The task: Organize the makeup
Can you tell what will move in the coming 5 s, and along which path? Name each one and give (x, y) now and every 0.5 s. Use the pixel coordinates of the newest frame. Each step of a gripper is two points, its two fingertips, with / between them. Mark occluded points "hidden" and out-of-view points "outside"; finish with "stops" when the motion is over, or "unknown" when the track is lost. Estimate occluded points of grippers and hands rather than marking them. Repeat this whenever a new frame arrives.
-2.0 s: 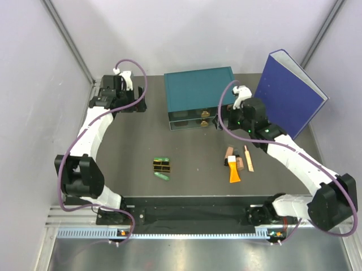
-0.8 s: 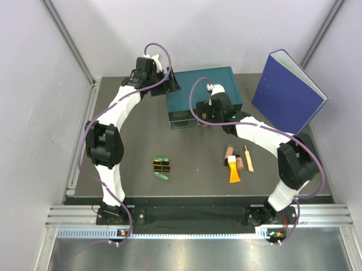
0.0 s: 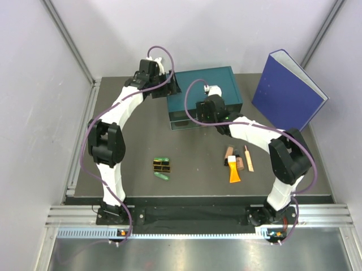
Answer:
clear drawer with gold knob: (204, 106) (205, 105) (209, 112) (212, 120) (214, 128) stops
orange tube with white cap: (234, 169) (234, 169) (234, 169) (234, 169) (234, 169) (234, 169) (234, 169) (234, 169) (230, 171) (216, 159) (201, 128)
robot's left gripper: (166, 95)/(181, 92) (167, 99)/(182, 97) (168, 101)/(182, 97) (168, 101)/(182, 96) (168, 101)/(182, 96) (166, 100)/(182, 96) (162, 101)/(178, 97) stops
robot's right gripper: (199, 117)/(212, 115) (202, 115)/(209, 114) (207, 124)/(213, 123) (210, 134)/(217, 132) (213, 143)/(219, 141) (210, 149)/(222, 145) (225, 156)/(233, 154) (228, 166)/(237, 166) (232, 173)/(233, 173) (214, 162)/(215, 162) (201, 129)/(201, 128)

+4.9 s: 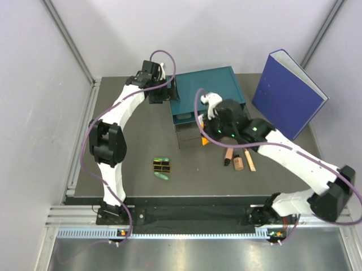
orange tube with white cap: (204, 131) (194, 120) (194, 132) (194, 137) stops
foundation bottle with black cap: (238, 161) (238, 161) (238, 161) (238, 161) (238, 161) (238, 162) hidden hidden (217, 116) (217, 121) (215, 124)
robot's right gripper: (203, 134)/(203, 133) (191, 121)/(197, 117) (202, 124)/(216, 118) (227, 151)/(241, 150) (231, 163)/(244, 164) (235, 165)/(241, 165) (236, 164)/(242, 165) (229, 135)/(235, 135) (217, 117)/(223, 117) (214, 119)/(228, 119) (236, 132)/(250, 135)

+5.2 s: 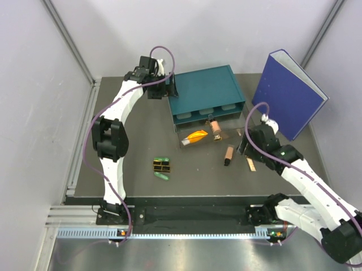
slim beige concealer tube: (249, 159) (250, 159) (250, 159) (252, 153) (246, 125) (228, 115) (225, 123) stops
peach tube with black cap: (228, 155) (228, 155) (228, 155) (228, 155) (228, 155) (228, 155) (228, 155) (228, 155) (228, 155) (225, 154) (233, 162)
robot's right gripper: (239, 148)/(252, 153) (247, 160)/(259, 166) (250, 161)/(250, 161) (253, 157)/(253, 157) (244, 122)/(244, 122) (226, 111)/(226, 112) (223, 110)/(234, 115) (231, 141)/(243, 145) (223, 156)/(235, 157) (225, 151)/(228, 152) (232, 159)/(236, 159)

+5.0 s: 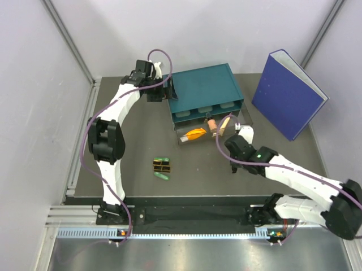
clear drawer with gold knob: (212, 125) (212, 125) (212, 125) (212, 125) (212, 125) (212, 125) (212, 125) (211, 122) (207, 108) (206, 105) (206, 105)
orange tube with white cap: (193, 135) (193, 135) (193, 135) (193, 136) (192, 136) (192, 136) (192, 136) (191, 133) (186, 118) (186, 115) (186, 115)
foundation bottle with black cap: (212, 123) (210, 123) (212, 124) (208, 125) (204, 125) (205, 125) (205, 125) (204, 123) (201, 112) stops
slim beige concealer tube: (225, 125) (225, 125) (225, 125) (224, 125) (224, 125) (224, 125) (224, 124) (222, 122) (216, 109) stops
peach tube with black cap: (234, 163) (230, 135) (220, 115) (218, 117) (217, 120) (217, 120) (217, 120) (217, 119) hidden hidden hidden
robot's right gripper: (232, 159)/(237, 159) (229, 131)/(234, 131) (217, 111)/(222, 111) (212, 115)/(224, 115) (216, 113)/(231, 113) (229, 137)/(235, 137) (230, 143)/(230, 143) (225, 131)/(225, 131) (213, 114)/(213, 114) (213, 117)/(214, 117) (214, 128)/(222, 134)

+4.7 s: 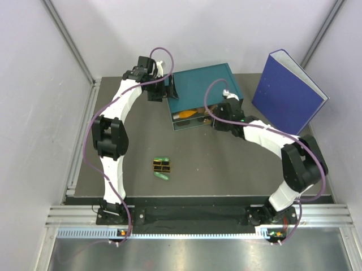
clear drawer with gold knob: (206, 115) (206, 115) (206, 115) (206, 115) (206, 115) (206, 115) (206, 117) (208, 123) (209, 126) stops
robot's left gripper: (162, 101)/(177, 99) (162, 101)/(177, 99) (162, 101)/(177, 99) (162, 101)/(177, 99) (162, 101)/(177, 99) (162, 101)/(177, 99) (162, 101)/(177, 99) (162, 101)/(177, 99) (162, 101)/(177, 99) (158, 101)/(174, 99) (154, 101)/(171, 100)
robot's right gripper: (213, 125)/(217, 125) (210, 125)/(217, 133) (209, 125)/(210, 135) (209, 120)/(208, 128) (206, 121)/(206, 125) (206, 122)/(207, 124) (207, 124)/(208, 126) (210, 132)/(210, 133) (213, 139)/(214, 141) (212, 135)/(220, 145) (183, 142)/(199, 137)

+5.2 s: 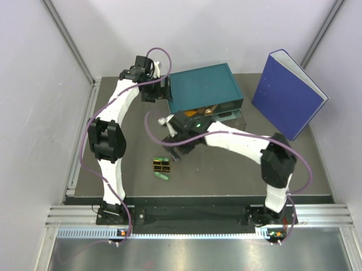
black and gold lipstick: (162, 168) hidden hidden (162, 168) (162, 168) hidden hidden hidden (162, 158) stops
green lip balm tube: (162, 159) hidden hidden hidden hidden hidden hidden hidden (176, 147) (172, 148) (167, 151)
robot's right gripper: (174, 160)/(187, 148) (168, 177)/(175, 161) (165, 174)/(168, 166) (167, 169)/(167, 169) (166, 170)/(168, 166) (168, 173)/(171, 166) (170, 170)/(171, 168) (183, 166)/(184, 164) (194, 134)/(196, 132) (188, 136)/(196, 128) (180, 139)/(188, 131)

